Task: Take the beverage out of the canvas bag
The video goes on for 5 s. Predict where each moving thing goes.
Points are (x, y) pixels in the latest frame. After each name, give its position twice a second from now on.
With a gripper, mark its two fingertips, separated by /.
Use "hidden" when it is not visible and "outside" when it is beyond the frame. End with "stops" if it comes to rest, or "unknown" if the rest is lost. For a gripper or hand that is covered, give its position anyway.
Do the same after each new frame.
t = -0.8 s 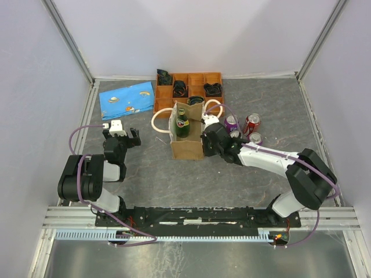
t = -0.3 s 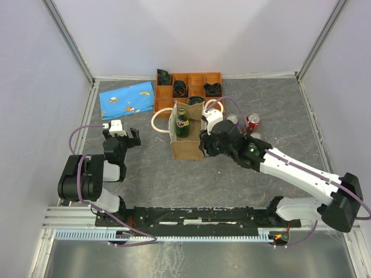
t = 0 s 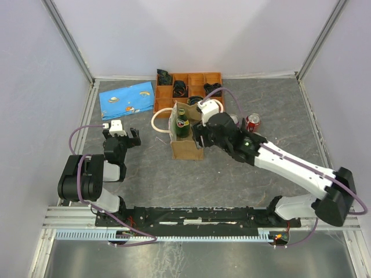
green glass bottle: (183, 124) (183, 124) (183, 124) (183, 124) (183, 121) (186, 108) (209, 101) (234, 108) (223, 122) (211, 129) (213, 129)
robot's right gripper: (193, 137)/(206, 129) (175, 118)/(188, 110) (177, 111)/(190, 105) (178, 113)/(186, 109) (178, 112)/(183, 109) (176, 96)/(182, 92) (224, 76)/(233, 73) (235, 91)/(243, 89) (219, 101)/(226, 99) (202, 111)/(208, 108) (203, 109)/(209, 107)

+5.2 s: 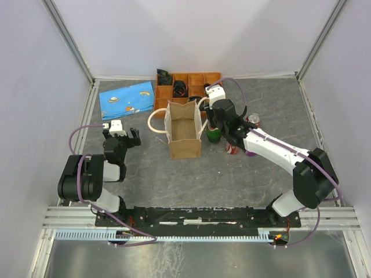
robot's right gripper: (209, 114)/(215, 112) (213, 117)/(219, 115) (210, 116)/(224, 113) (204, 117)/(221, 112) (211, 130)/(211, 130) (206, 143)/(206, 143) (201, 142)/(201, 142) (201, 143)/(201, 143) (219, 129)/(239, 123) (279, 108)/(301, 117) (300, 108)/(318, 120)

